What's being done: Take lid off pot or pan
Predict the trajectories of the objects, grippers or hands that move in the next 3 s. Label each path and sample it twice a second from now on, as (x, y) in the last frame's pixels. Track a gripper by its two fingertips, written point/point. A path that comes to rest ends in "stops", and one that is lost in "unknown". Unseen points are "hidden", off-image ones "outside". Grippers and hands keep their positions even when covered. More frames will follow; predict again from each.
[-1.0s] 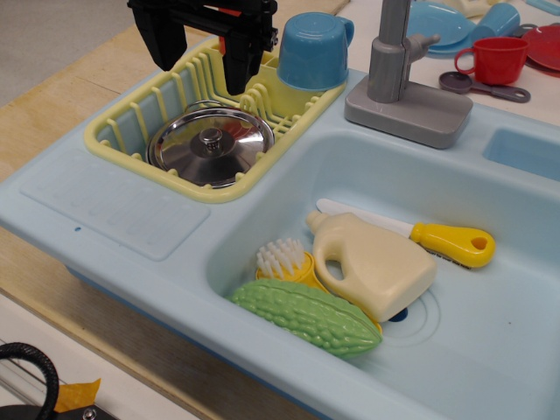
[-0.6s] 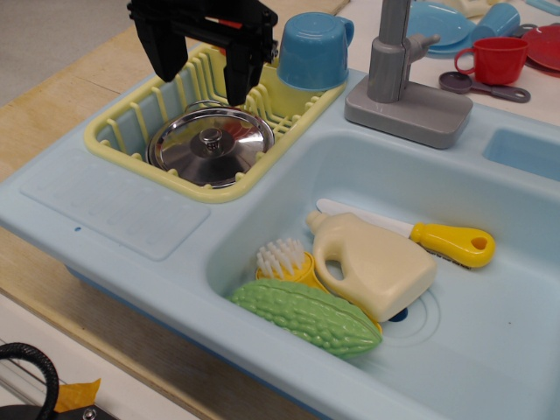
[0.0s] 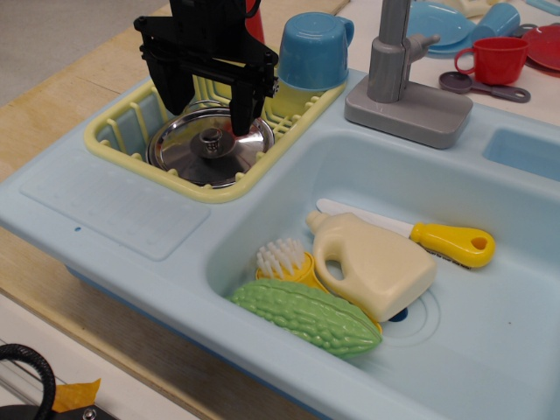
steel pot lid: (211, 147) (211, 147) (211, 147) (208, 145) (203, 134) (171, 138) (133, 171)
black robot gripper: (177, 114)/(241, 136) (173, 130)/(235, 149) (170, 142)/(225, 159) (197, 153)/(214, 154) (192, 141)/(211, 144) (157, 144)/(182, 146) (121, 177)/(148, 178)

